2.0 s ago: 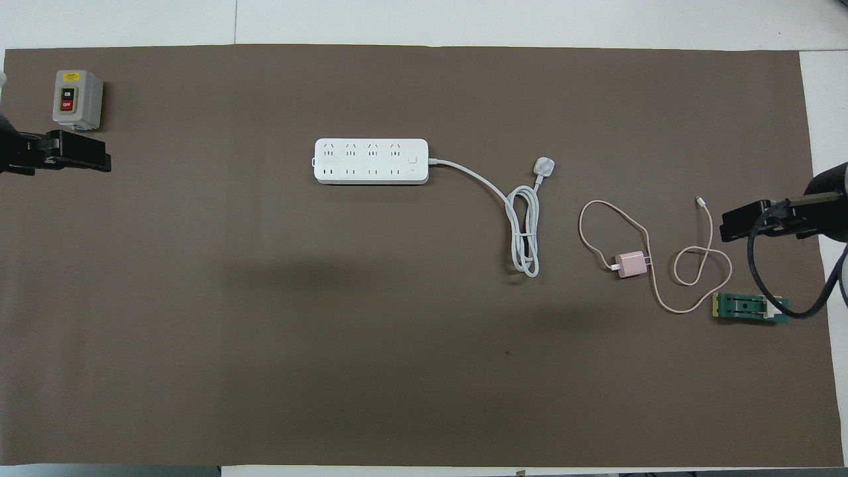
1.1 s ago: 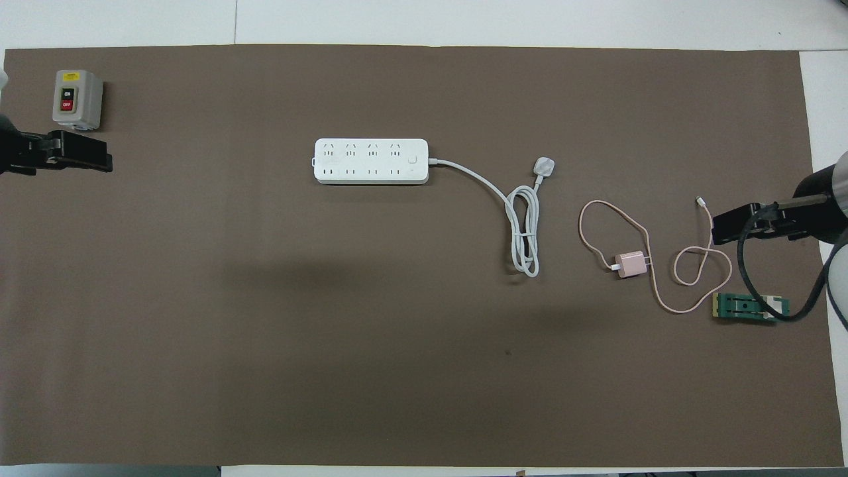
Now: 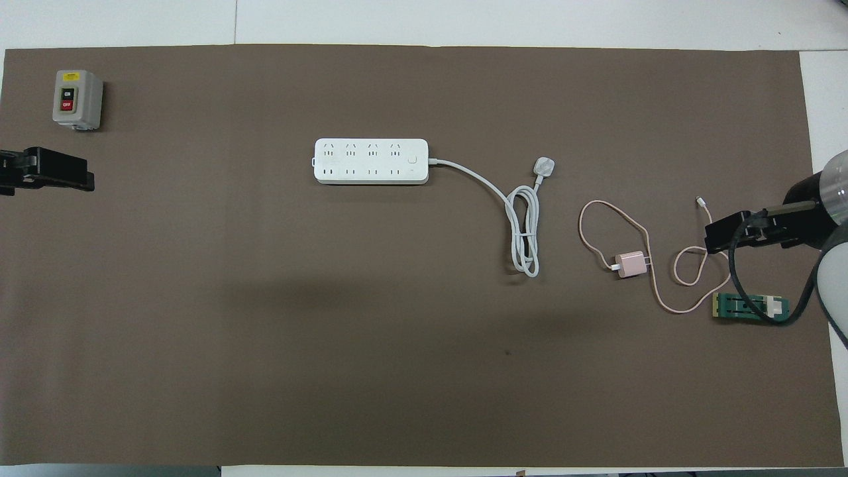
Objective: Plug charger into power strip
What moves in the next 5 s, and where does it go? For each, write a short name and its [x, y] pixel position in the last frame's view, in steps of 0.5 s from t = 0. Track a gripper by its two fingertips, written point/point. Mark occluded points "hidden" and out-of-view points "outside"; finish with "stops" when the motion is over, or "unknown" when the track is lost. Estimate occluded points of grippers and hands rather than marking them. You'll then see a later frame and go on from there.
robot's left gripper: [84, 181]/[9, 187] [86, 195]/[10, 199] [85, 207]/[7, 210] [91, 206]/[14, 210] [110, 200]/[36, 202] [166, 191]/[104, 195] [218, 188]/[167, 197] [259, 168]/[230, 188] [282, 165]/[277, 192] [300, 180]/[308, 207] [334, 198]/[343, 216]
robot's right gripper: [782, 239]/[712, 245] [777, 241]/[707, 247] [771, 251]/[702, 257] [767, 264]/[697, 246] [743, 267]/[692, 219] [712, 268]/[689, 212] [679, 269]/[665, 216] [667, 284]/[646, 235] [659, 284]/[639, 238] [657, 290]/[638, 246] [654, 295]/[635, 251]

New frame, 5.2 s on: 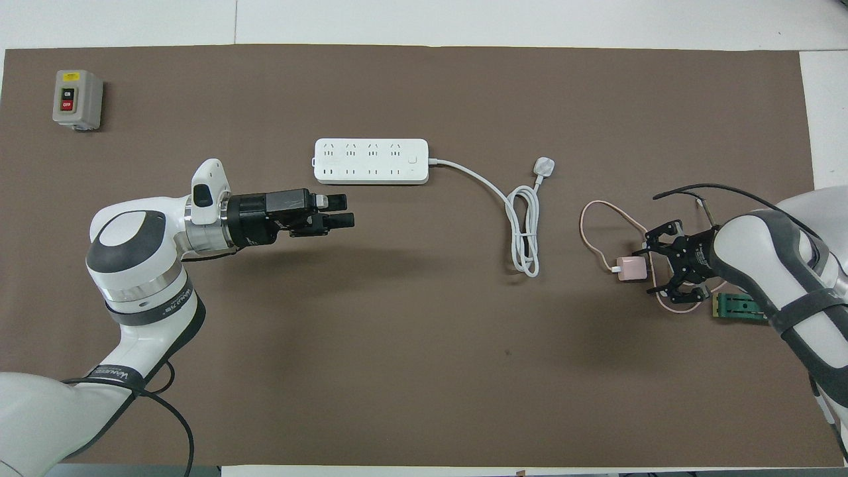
pink charger with cable: [632, 268] [629, 271] [622, 253] [584, 231] [541, 219] [461, 221] [432, 223] [406, 217] [392, 211] [372, 217] [374, 217]
robot's left gripper: [343, 200]/[350, 217] [355, 202]/[360, 218] [355, 204]/[361, 218] [360, 211]/[368, 224] [357, 212]/[366, 223] [356, 212]/[365, 223] [353, 212]/[362, 223] [362, 221]/[368, 230] [362, 221]/[368, 230] [360, 209]/[365, 218] [355, 207]/[360, 216]
robot's right gripper: [649, 289]/[635, 254] [642, 280]/[633, 259] [638, 262]/[629, 238] [593, 243]/[585, 217] [539, 232]/[533, 205] [477, 237]/[472, 209] [448, 238]/[444, 210] [422, 234]/[418, 206] [401, 225]/[398, 197] [389, 233]/[386, 206] [390, 232]/[386, 205]

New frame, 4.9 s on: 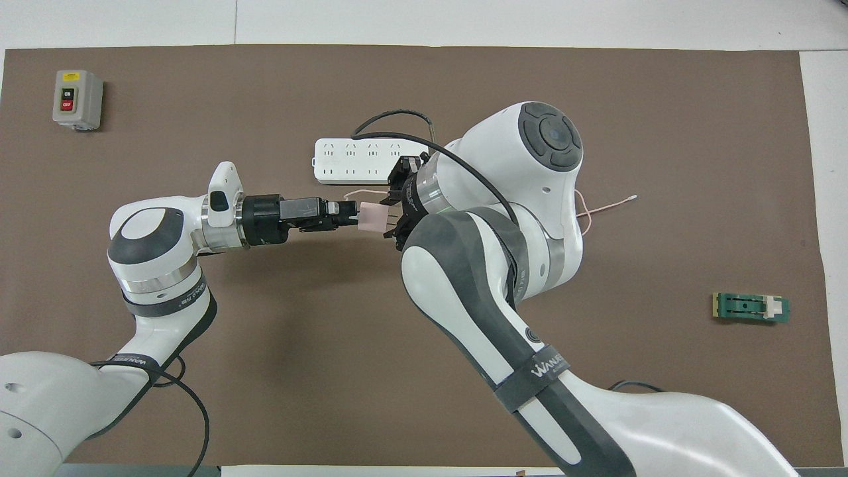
pink charger with cable: [374, 217] [374, 215] [374, 215] [374, 215] [361, 208] [327, 194] [266, 175] [208, 164] [166, 159] [135, 159] [130, 165]
robot's left gripper: [354, 206]/[359, 215] [366, 214]/[370, 222] [374, 216]/[376, 221] [376, 217]/[377, 219] [371, 212]/[372, 214] [336, 201]/[337, 203] [266, 177]/[261, 179] [214, 177]/[204, 179] [167, 163]/[153, 165] [134, 163]/[116, 168] [118, 167]/[98, 171]
robot's right gripper: [390, 233]/[386, 205] [390, 230]/[386, 203] [390, 230]/[386, 203] [389, 230]/[386, 203] [389, 231]/[385, 197] [409, 233]/[403, 179] [503, 227]/[479, 174] [614, 229]/[567, 189] [687, 228]/[623, 204] [730, 229]/[661, 218] [757, 247]/[687, 239]

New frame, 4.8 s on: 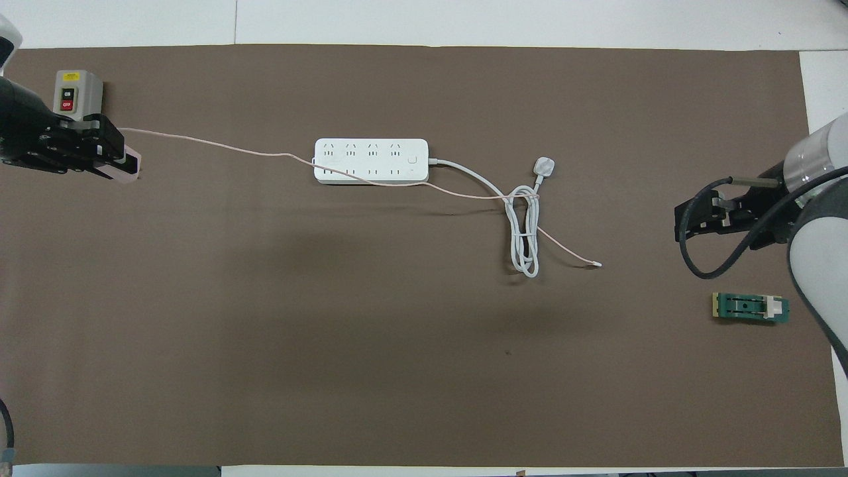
pink charger with cable: [125, 163] [137, 167] [208, 157] [302, 139] [304, 140] hidden hidden hidden hidden hidden hidden
robot's left gripper: [131, 165]/[112, 170] [144, 164]/[125, 172] [271, 139]/[259, 155] [303, 130]/[297, 147] [301, 127]/[299, 144] [311, 142]/[310, 158] [319, 147]/[318, 162] [326, 152]/[325, 167] [326, 159]/[325, 174] stops

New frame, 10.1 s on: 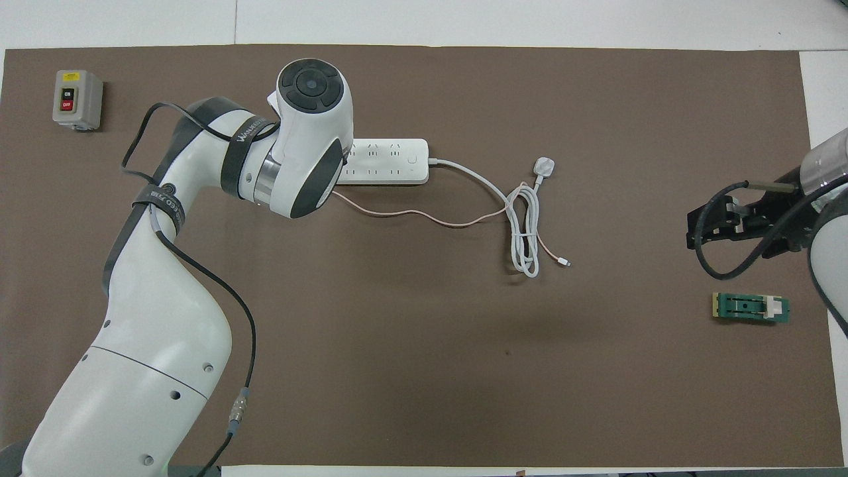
robot's left gripper: [329, 161]/[328, 176] [329, 162]/[328, 177] [329, 162]/[329, 177] [329, 161]/[328, 177] [312, 124]/[310, 172] [274, 109]/[261, 161] [189, 98]/[151, 148] [103, 120]/[39, 151] [88, 186]/[22, 198] [85, 207]/[18, 214] [110, 211]/[43, 215]

